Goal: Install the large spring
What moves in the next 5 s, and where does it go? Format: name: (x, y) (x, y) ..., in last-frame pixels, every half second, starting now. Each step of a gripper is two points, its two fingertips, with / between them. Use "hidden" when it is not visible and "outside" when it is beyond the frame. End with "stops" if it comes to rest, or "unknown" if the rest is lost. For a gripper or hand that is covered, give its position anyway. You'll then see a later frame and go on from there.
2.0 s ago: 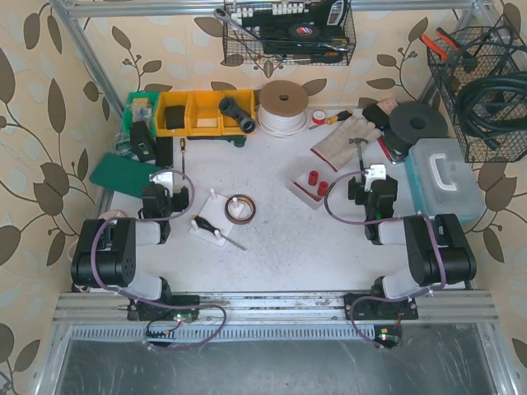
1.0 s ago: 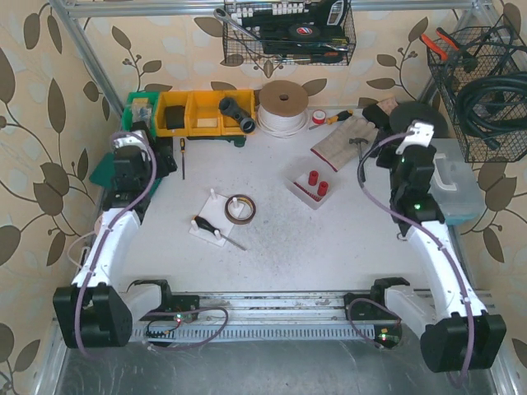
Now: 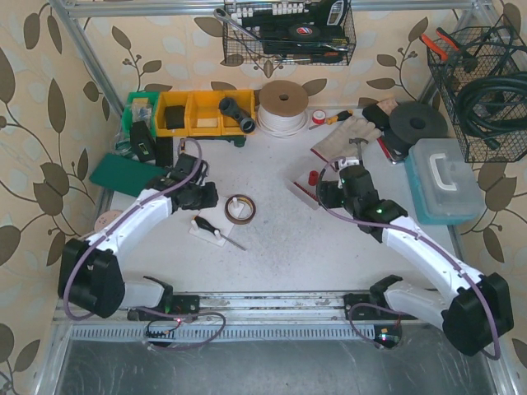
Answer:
brown tape roll: (240, 209) (240, 209) (240, 209) (240, 209) (232, 192) (221, 168) (218, 162) stops
robot's left gripper: (208, 200)/(217, 198) (222, 206)/(231, 206) (221, 207)/(230, 207) (225, 208)/(229, 208) (220, 185)/(224, 184) (202, 158)/(205, 158) (203, 159)/(217, 155) (190, 163)/(211, 154) (194, 209)/(205, 198) (200, 233)/(209, 222) (208, 234)/(217, 223)

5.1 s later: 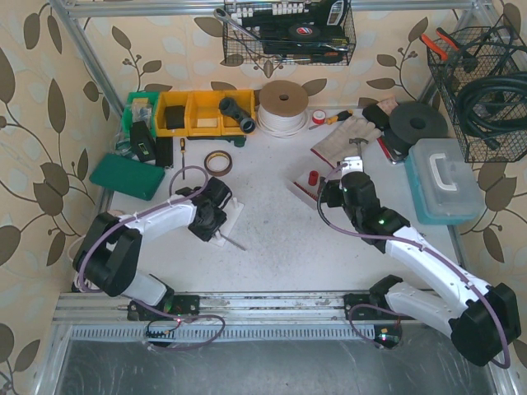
black-handled screwdriver: (217, 231) (219, 228) (212, 207) (188, 170) (179, 180) (181, 188) stops
robot's left gripper: (209, 234)/(218, 223) (215, 231)/(219, 227) (209, 204)/(213, 199) (181, 155)/(187, 155) (177, 174)/(183, 176) (177, 181)/(189, 184) (181, 170)/(204, 168) (196, 184)/(217, 183) (195, 185)/(217, 185) (194, 182)/(216, 183) (192, 181)/(214, 182)
robot's right gripper: (322, 179)/(351, 176) (322, 179)/(351, 176) (322, 179)/(351, 176) (322, 179)/(351, 176) (322, 179)/(352, 177) (322, 179)/(351, 177) (321, 185)/(348, 182) (319, 178)/(333, 176) (314, 183)/(328, 182) (311, 187)/(326, 186) (315, 186)/(323, 185)

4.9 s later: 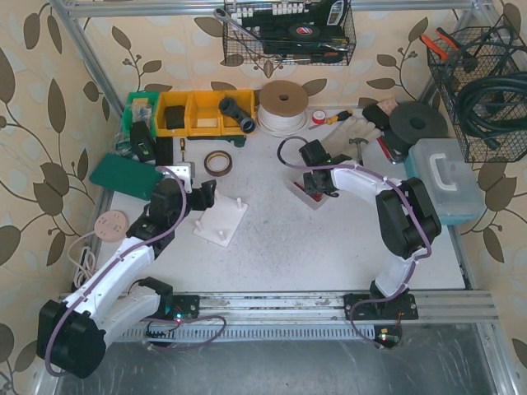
large red spring: (319, 192) hidden (304, 177) (279, 174) (266, 180) (264, 186) (261, 191) (259, 192) (257, 193) (243, 201) (228, 210)
robot's left gripper: (192, 181)/(215, 182) (196, 181)/(215, 183) (235, 177)/(246, 189) (251, 171)/(262, 195) (257, 178)/(265, 198) (259, 177)/(266, 196) (259, 179)/(266, 196) (262, 188)/(265, 197) (262, 190)/(266, 199) (233, 198)/(240, 203) (220, 210)/(228, 213)
robot's right gripper: (314, 187)/(324, 186) (316, 174)/(325, 173) (303, 174)/(310, 171) (280, 172)/(286, 168) (268, 178)/(274, 175) (263, 184)/(269, 180) (259, 189)/(266, 184) (260, 192)/(267, 187) (259, 195)/(271, 187) (278, 181)/(310, 170) (285, 185)/(316, 174)

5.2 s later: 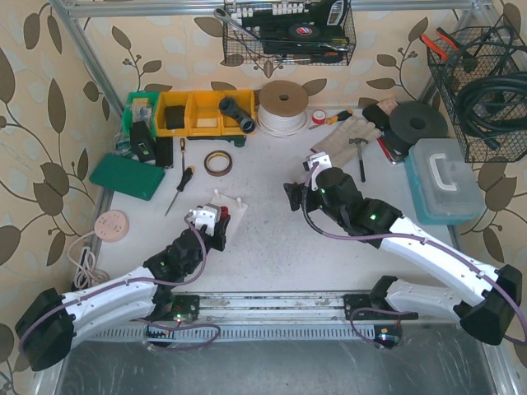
large red spring: (222, 214) (222, 220) (223, 223) (226, 223) (223, 227) (223, 232) stops
robot's left gripper: (220, 214)/(228, 216) (218, 221)/(226, 224) (220, 224)/(227, 227) (224, 222)/(232, 225) (218, 228)/(225, 231) (222, 225)/(231, 228) (210, 224)/(229, 230) (186, 186)/(220, 191) (182, 191)/(214, 192) (190, 196)/(219, 197) (193, 196)/(219, 197)
robot's right gripper: (286, 185)/(317, 175) (289, 185)/(320, 175) (291, 185)/(322, 175) (290, 184)/(321, 174) (290, 184)/(321, 174) (289, 184)/(320, 174) (294, 182)/(324, 173) (307, 184)/(323, 184) (308, 176)/(324, 181) (309, 170)/(322, 175) (311, 171)/(319, 171)

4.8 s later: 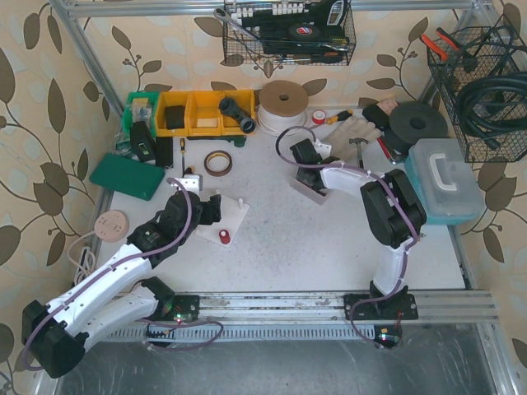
large red spring: hidden hidden (282, 188) (274, 203) (260, 197) (260, 198) (259, 198) (253, 195) (244, 192) (240, 192) (240, 196)
robot's left gripper: (192, 197)/(219, 197) (210, 189)/(233, 198) (243, 184)/(252, 207) (233, 180)/(246, 192) (246, 191)/(254, 210) (256, 197)/(260, 213) (258, 204)/(260, 215) (250, 193)/(257, 199) (237, 187)/(246, 190) (236, 192)/(245, 196) (238, 196)/(246, 199)
robot's right gripper: (312, 170)/(320, 172) (305, 162)/(313, 160) (283, 188)/(286, 180) (271, 207)/(273, 198) (258, 199)/(262, 191) (254, 208)/(257, 200) (255, 212)/(259, 200) (279, 184)/(306, 158) (289, 182)/(319, 158) (294, 181)/(325, 158) (298, 184)/(329, 160)

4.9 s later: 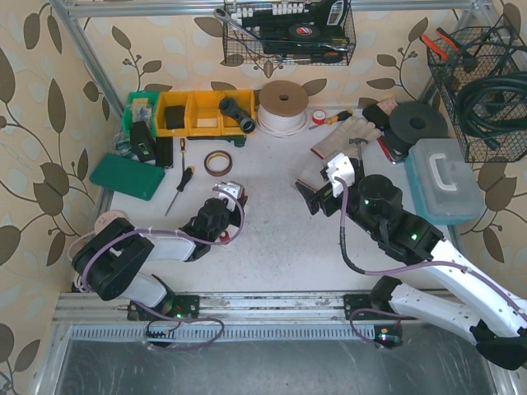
large red spring: (240, 195) (240, 203) stops
robot's left gripper: (238, 194)/(246, 198) (237, 198)/(245, 201) (232, 192)/(247, 198) (216, 164)/(242, 171) (205, 183)/(231, 190) (206, 184)/(232, 191) (205, 184)/(231, 190) (204, 184)/(230, 189) (204, 184)/(230, 189) (207, 186)/(232, 191) (215, 189)/(238, 194)
robot's right gripper: (298, 183)/(329, 160) (298, 184)/(329, 160) (298, 180)/(330, 160) (311, 173)/(328, 166) (303, 177)/(314, 172) (300, 182)/(312, 176) (302, 186)/(312, 180) (308, 184)/(314, 181) (300, 183)/(308, 179) (297, 189)/(305, 184) (300, 187)/(306, 183)

